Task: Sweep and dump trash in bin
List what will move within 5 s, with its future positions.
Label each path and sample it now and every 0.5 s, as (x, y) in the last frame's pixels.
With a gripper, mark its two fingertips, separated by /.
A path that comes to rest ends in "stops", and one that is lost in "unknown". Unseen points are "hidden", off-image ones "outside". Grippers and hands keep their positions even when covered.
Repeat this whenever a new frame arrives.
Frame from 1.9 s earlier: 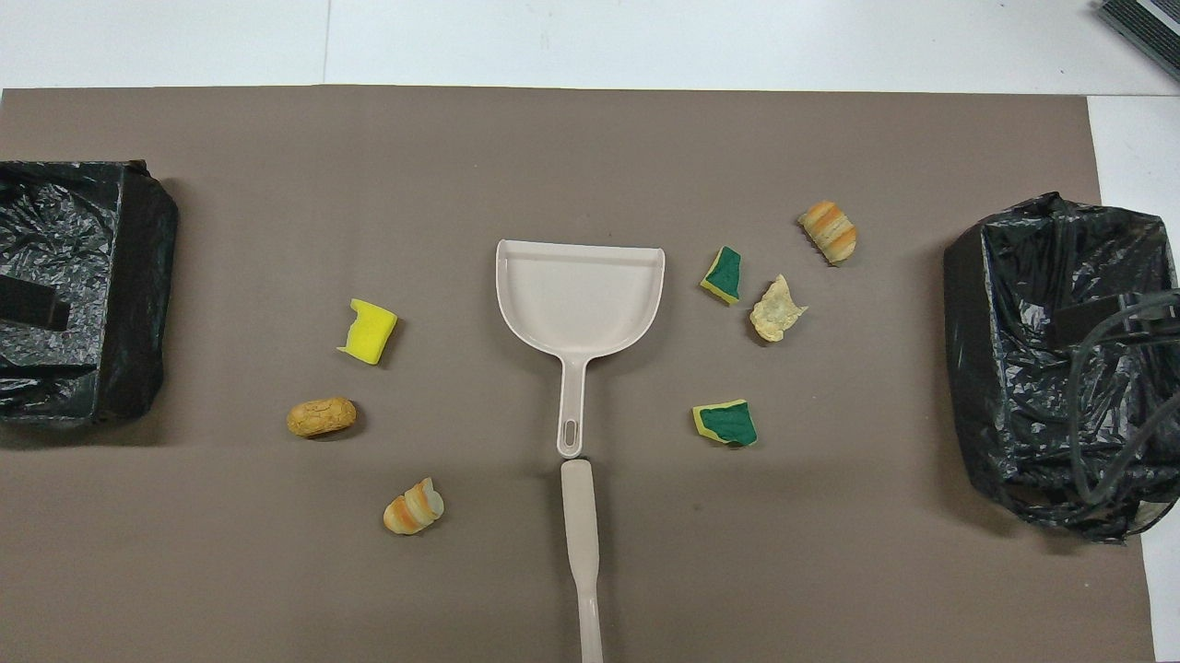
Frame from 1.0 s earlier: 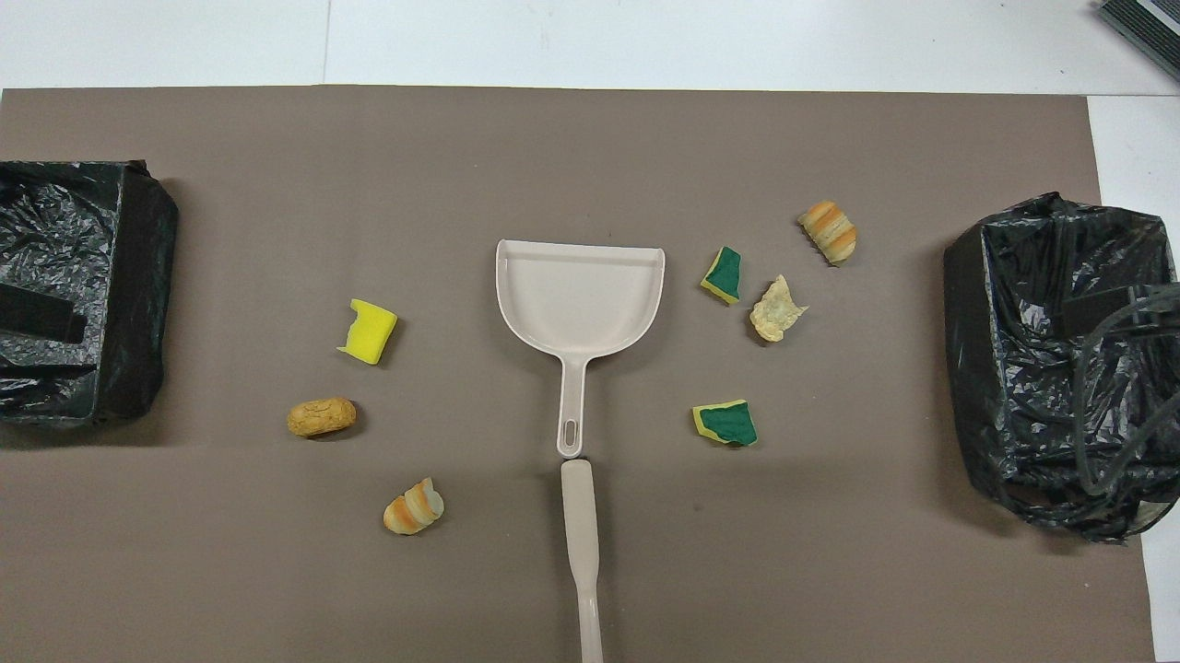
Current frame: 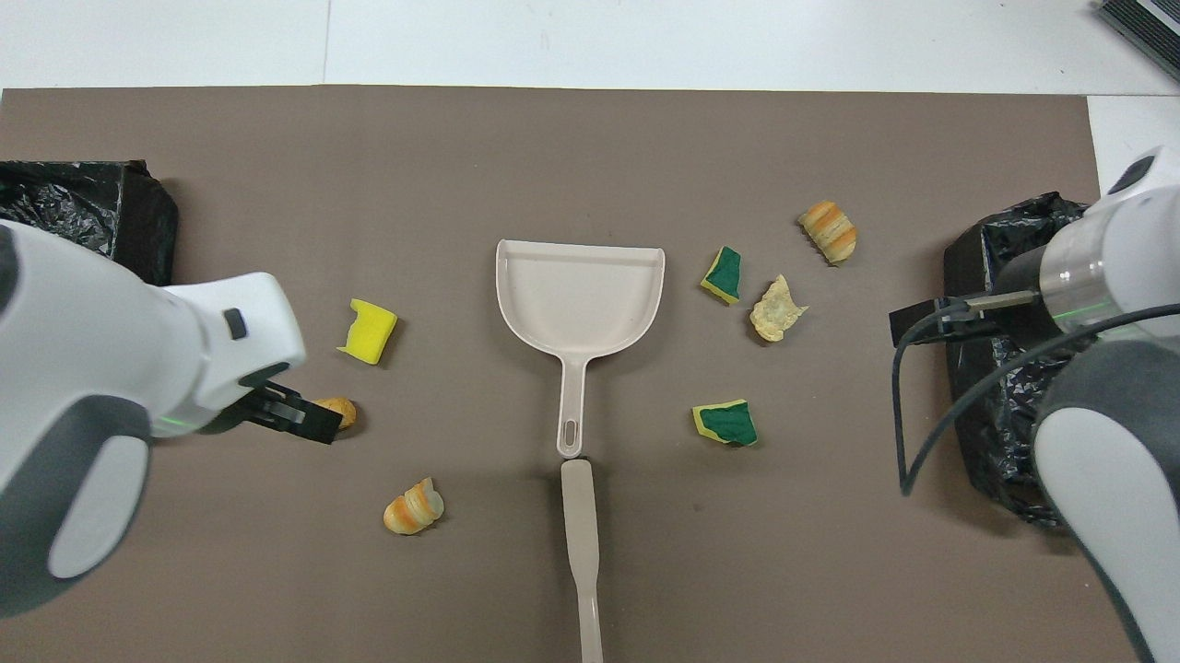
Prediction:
beige dustpan: (579, 320) (579, 320) (579, 320) (579, 320) (579, 320) (579, 320) (579, 320) (579, 320) (588, 317) (589, 295) (598, 296)
beige hand brush: (584, 565) (584, 565) (584, 565) (584, 565) (572, 565) (501, 526) (343, 438) (264, 302) (278, 286) (304, 356) (300, 397)
yellow sponge piece: (369, 331) (369, 331) (369, 331) (369, 331) (369, 331) (369, 331) (369, 331) (369, 331) (369, 331) (395, 371) (419, 400)
robot's left gripper: (321, 421)/(236, 388) (507, 520)/(430, 493) (613, 607)/(539, 594) (615, 613)/(549, 604) (578, 614)/(559, 611) (498, 572)/(479, 568) (338, 465)/(317, 461) (250, 332)/(230, 323) (249, 310)/(236, 297) (267, 389)/(258, 373) (245, 442)/(230, 426)
robot's right gripper: (989, 325)/(895, 334) (842, 313)/(756, 313) (762, 318)/(684, 314) (741, 336)/(665, 332) (747, 351)/(671, 347) (716, 357)/(639, 351) (649, 390)/(575, 380) (605, 410)/(536, 400) (587, 406)/(559, 402) (624, 371)/(599, 376) (677, 352)/(658, 370)

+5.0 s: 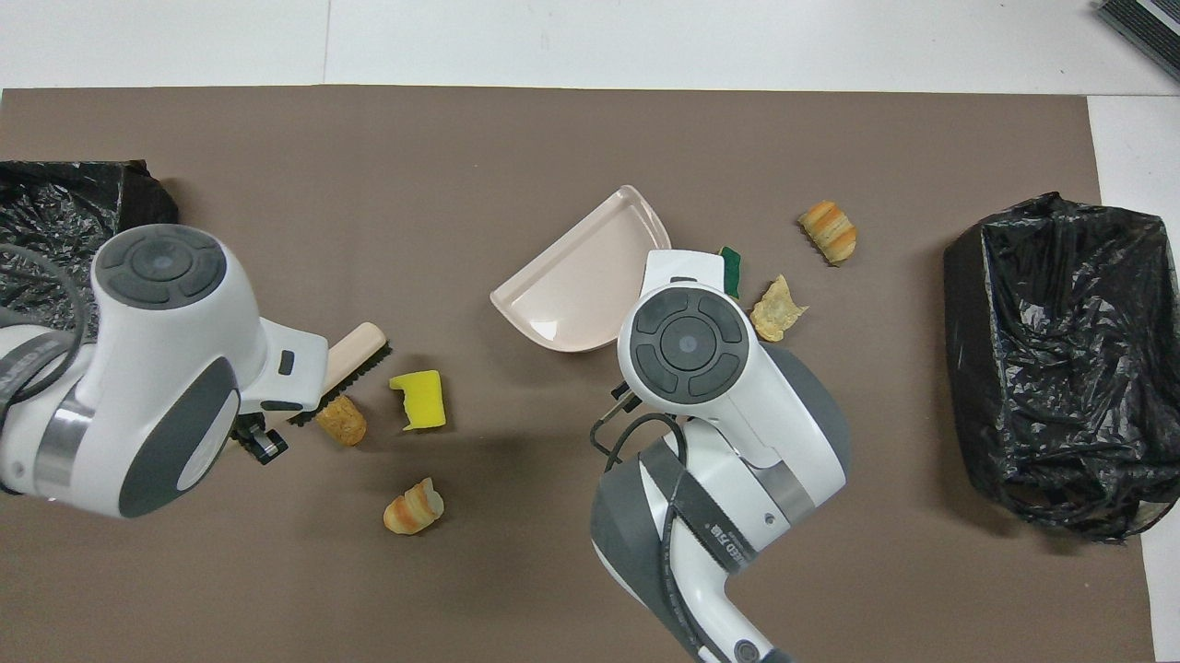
beige dustpan: (599, 293) (578, 352) (588, 385) (592, 404) (592, 405) (587, 405) (586, 409) (586, 414) (586, 414) (594, 410) (607, 406)
beige hand brush: (304, 392) (225, 480) (306, 481) (416, 471) (507, 496) (459, 552) (402, 591) (385, 583) (448, 520) (529, 486) (555, 503)
yellow sponge piece: (419, 400) (419, 400) (425, 396) (463, 379) (538, 355) (537, 355) (539, 360) (540, 364) (540, 365) (562, 364) (592, 365)
brown oval nugget: (339, 418) (334, 425) (355, 420) (444, 408) (553, 427) (548, 426) (547, 430) (548, 434) (550, 435) (581, 420) (623, 402)
striped croissant piece: (413, 506) (413, 506) (413, 506) (413, 506) (413, 506) hidden (413, 506) (414, 506) (476, 482) (564, 451) (610, 442)
robot's left gripper: (249, 438)/(235, 422) (219, 510)/(195, 507) (320, 507)/(299, 511) (433, 493)/(413, 496) (525, 522)/(505, 523) (493, 548)/(471, 550) (422, 625)/(401, 634) (399, 621)/(380, 633) (464, 536)/(447, 547) (569, 505)/(550, 509) (571, 533)/(552, 536)
robot's right gripper: (677, 353)/(657, 370) (673, 354)/(668, 379) (674, 357)/(677, 382) (679, 375)/(683, 400) (681, 378)/(684, 403) (678, 377)/(680, 402) (680, 395)/(681, 419) (680, 397)/(681, 422) (679, 399)/(679, 423) (681, 398)/(682, 422) (710, 388)/(712, 412)

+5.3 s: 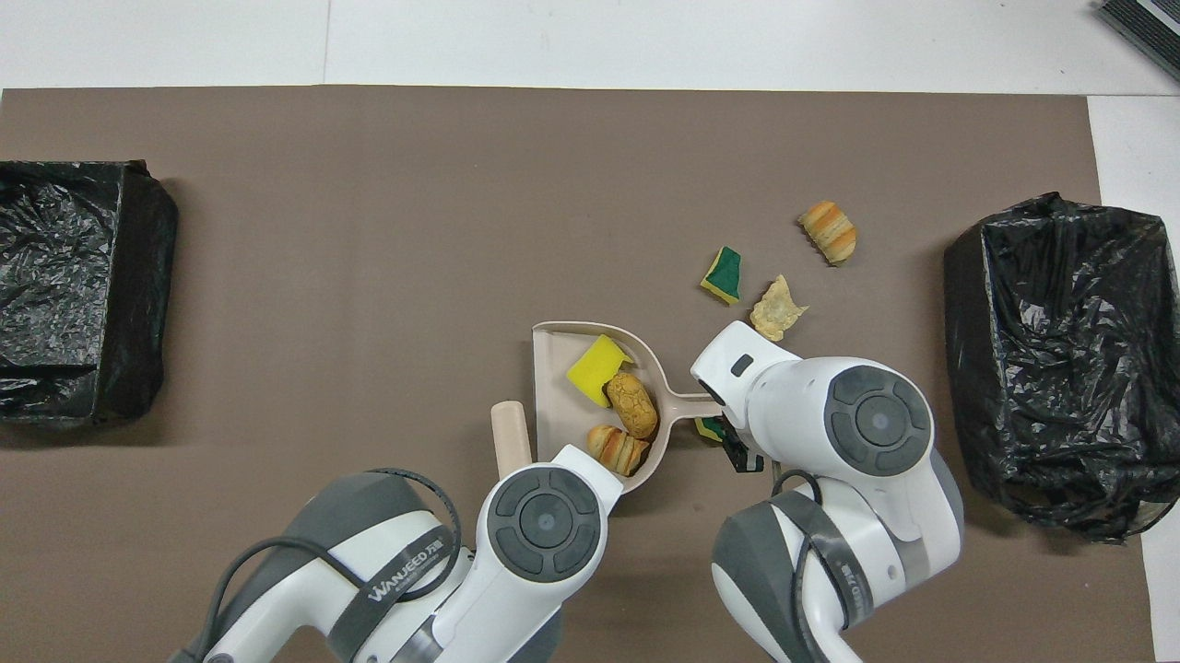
beige dustpan: (614, 407) (697, 390) (842, 340) (996, 330) (1133, 368) (1161, 366) (1177, 362) (1128, 338) (979, 283) (829, 259) (676, 287)
beige hand brush: (522, 518) (521, 591) (552, 627) (554, 632) (562, 634) stops
yellow sponge piece: (597, 368) (680, 348) (818, 299) (965, 285) (1096, 317) (1066, 311) (1049, 309) (1058, 311) (1058, 311) hidden (1058, 311)
brown oval nugget: (631, 403) (715, 386) (854, 341) (1006, 328) (1144, 358) (1093, 362) (1056, 365) (1057, 367) (1058, 368) hidden (1058, 368)
striped croissant piece: (618, 449) (700, 432) (833, 387) (980, 372) (1109, 400) (1060, 404) (1025, 407) (1025, 407) (1025, 407) hidden (1025, 407)
robot's left gripper: (538, 560)/(516, 563) (531, 652)/(509, 654) outside outside outside (541, 570)/(462, 568) (365, 409)/(273, 398) (186, 354)/(71, 343) (176, 328)/(62, 317) (126, 332)/(13, 325) (112, 336)/outside
robot's right gripper: (720, 391)/(721, 416) (812, 369)/(815, 396) (960, 327)/(960, 354) (1140, 300)/(1143, 329) outside outside outside outside (1121, 309)/(1104, 335) (908, 331)/(883, 343) (712, 362)/(685, 366)

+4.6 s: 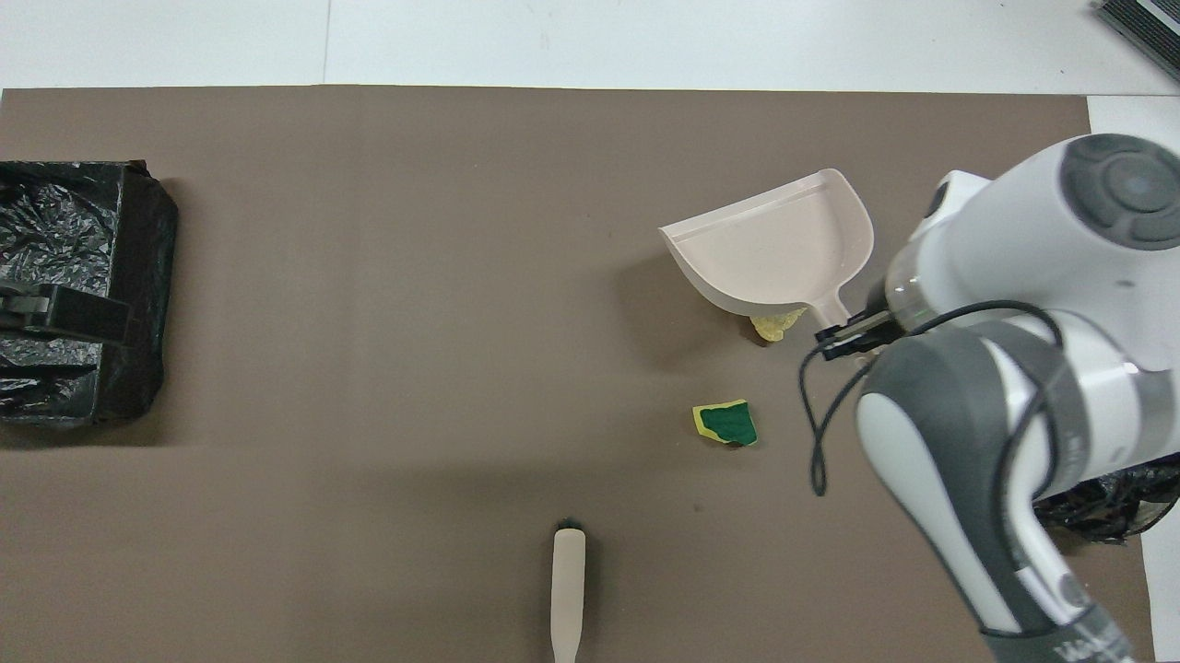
beige dustpan: (782, 263) (647, 294) (571, 318) (546, 326) (546, 326) (546, 326) (546, 326) (546, 326) (546, 326) (545, 325) (529, 315)
beige hand brush: (566, 632) (566, 632) (566, 632) (566, 632) (566, 632) (566, 632) (566, 632) (566, 632) (576, 631) (608, 621) (708, 549)
robot's left gripper: (123, 331)/(9, 324) (111, 336)/outside (115, 337)/outside (112, 337)/outside (112, 337)/outside (116, 337)/(1, 330) (290, 324)/(189, 314) (497, 356)/(419, 357) (572, 394)/(505, 394) (565, 387)/(512, 388) (527, 375)/(504, 372)
robot's right gripper: (856, 338)/(830, 348) (678, 370)/(652, 373) (559, 408)/(534, 408) (590, 406)/(521, 403) (619, 523)/(541, 522) (616, 635)/(539, 631) outside outside outside outside (721, 599)/(700, 599)

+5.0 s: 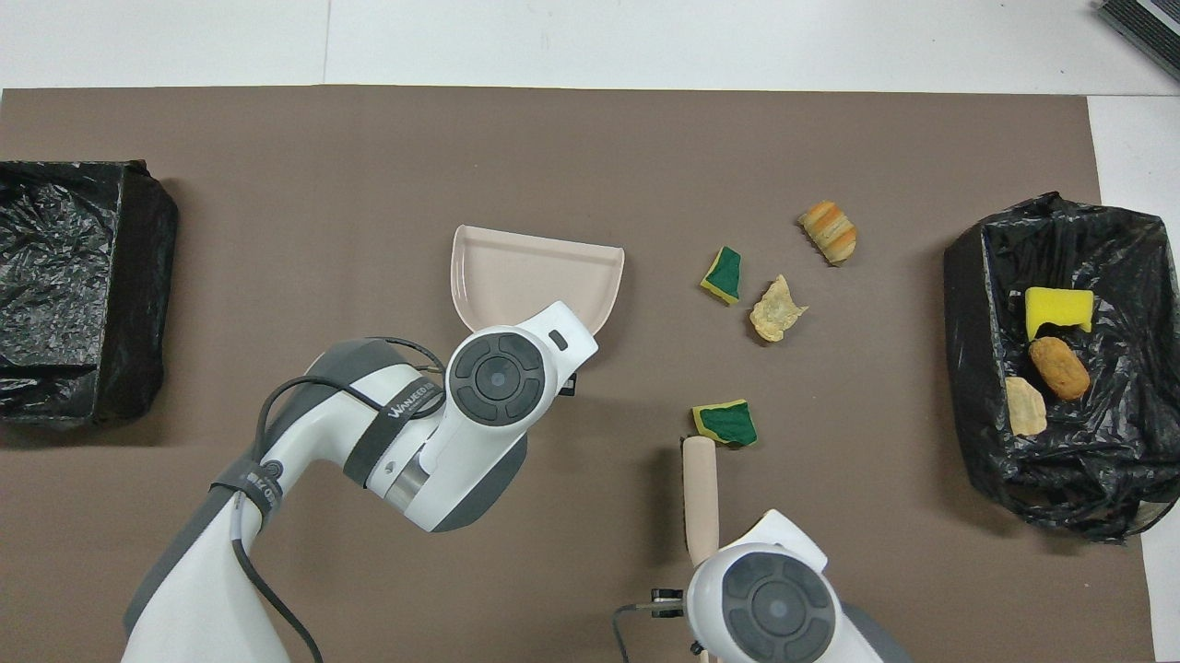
beige dustpan: (531, 315) (490, 312) (503, 349) (521, 378) (527, 409) (522, 434) (518, 442) (516, 440) (513, 437) (492, 430) (438, 410)
beige hand brush: (704, 554) (781, 446) (856, 321) (884, 265) (860, 280) (784, 342) (693, 405) (627, 474) (592, 487) (645, 476) (725, 442)
small green and yellow sponge piece: (721, 274) (721, 274) (721, 274) (721, 274) (721, 274) (688, 294) (610, 337) (560, 348) (580, 357) (605, 362) (691, 315)
green and yellow sponge piece: (725, 424) (725, 424) (725, 424) (725, 424) (725, 424) (719, 426) (667, 459) (619, 504) hidden (562, 525) (562, 523)
striped croissant piece: (828, 232) (828, 232) (828, 232) (828, 232) (804, 250) (739, 299) (649, 361) (577, 424) (535, 438) (511, 425) (465, 402)
pale croissant piece: (776, 309) (776, 309) (776, 309) (776, 309) (776, 311) (736, 349) (653, 411) (599, 472) (560, 491) (559, 485) (559, 468)
robot's left gripper: (530, 376)/(508, 373) (441, 366)/(423, 349) (429, 375)/(422, 353) (443, 406)/(435, 383) (453, 454)/(444, 432) (447, 484)/(436, 463) (444, 490)/(433, 469) (443, 488)/(432, 467) (440, 485)/(429, 464) (415, 479)/(403, 458) (366, 462)/(353, 440)
robot's right gripper: (716, 604)/(695, 604) (794, 490)/(773, 492) (888, 356)/(867, 362) (921, 269)/(902, 278) (889, 301)/(872, 309) (804, 378)/(786, 382) (713, 440)/(696, 445) (653, 513)/(636, 519) (611, 532)/(593, 537) (664, 522)/(645, 527) (744, 479)/(725, 483)

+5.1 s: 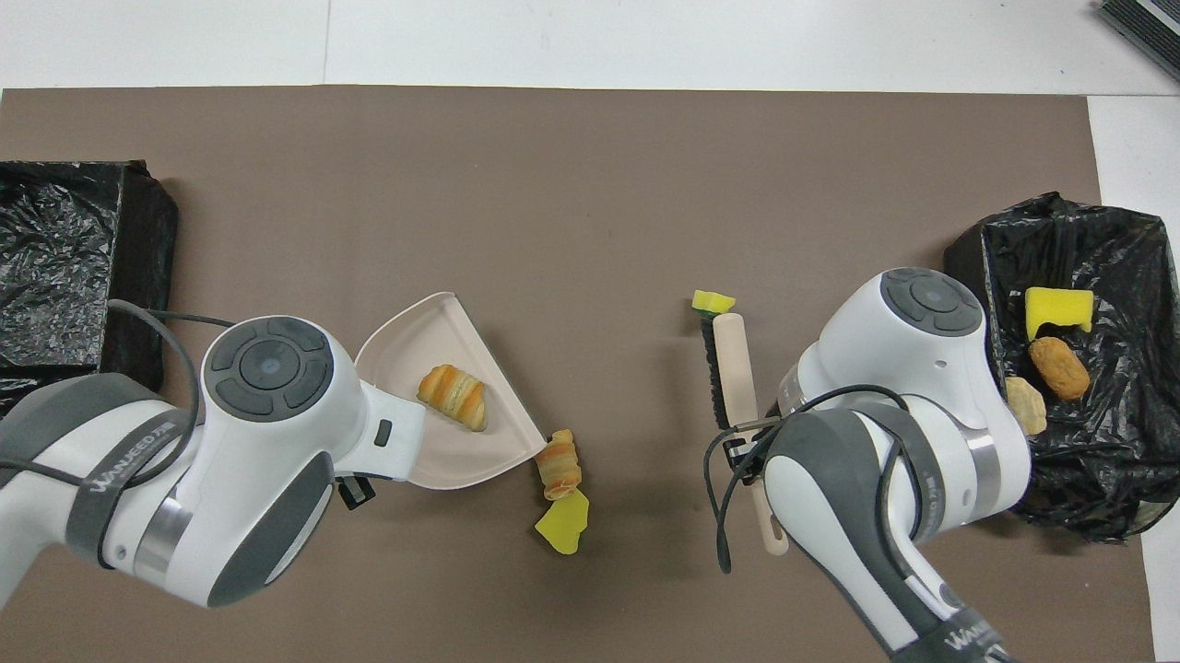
beige dustpan: (424, 405) (422, 511) (470, 570) (515, 521) (543, 447) (561, 426) (559, 423) (553, 422) (537, 395) (446, 365) (267, 314)
beige hand brush: (745, 433) (707, 458) (634, 490) (673, 452) (716, 408) (713, 394) (658, 421) (631, 437) (678, 431) (734, 409) (699, 437)
small green and yellow sponge piece: (714, 302) (703, 334) (681, 351) (680, 352) (678, 351) (677, 347) (617, 388) (587, 410) (554, 382) (467, 355) (288, 308)
green and yellow sponge piece: (562, 523) (562, 523) (562, 523) (603, 466) (639, 401) (653, 394) (621, 445) (600, 468) (580, 443) (493, 419) (317, 376)
striped croissant piece: (454, 396) (448, 499) (497, 554) (541, 503) (566, 431) (586, 417) (577, 418) hidden hidden (400, 389) (261, 353)
pale croissant piece: (559, 464) (559, 464) (559, 464) (575, 426) (600, 374) (628, 359) (594, 365) (567, 368) (530, 345) (440, 316) (261, 266)
robot's left gripper: (345, 464)/(332, 442) (342, 583)/(327, 561) (403, 650)/(388, 628) (455, 608)/(438, 589) (490, 503)/(474, 487) (491, 475)/(479, 455) (475, 458)/(470, 435) (474, 457)/(469, 434) (458, 427)/(454, 404) (388, 405)/(384, 381) (175, 365)/(168, 339)
robot's right gripper: (763, 474)/(744, 477) (726, 497)/(708, 502) (647, 535)/(629, 539) (700, 491)/(681, 497) (759, 427)/(741, 434) (759, 410)/(742, 418) (681, 455)/(666, 463) (652, 482)/(636, 490) (704, 468)/(686, 474) (772, 439)/(754, 443) (723, 475)/(703, 479)

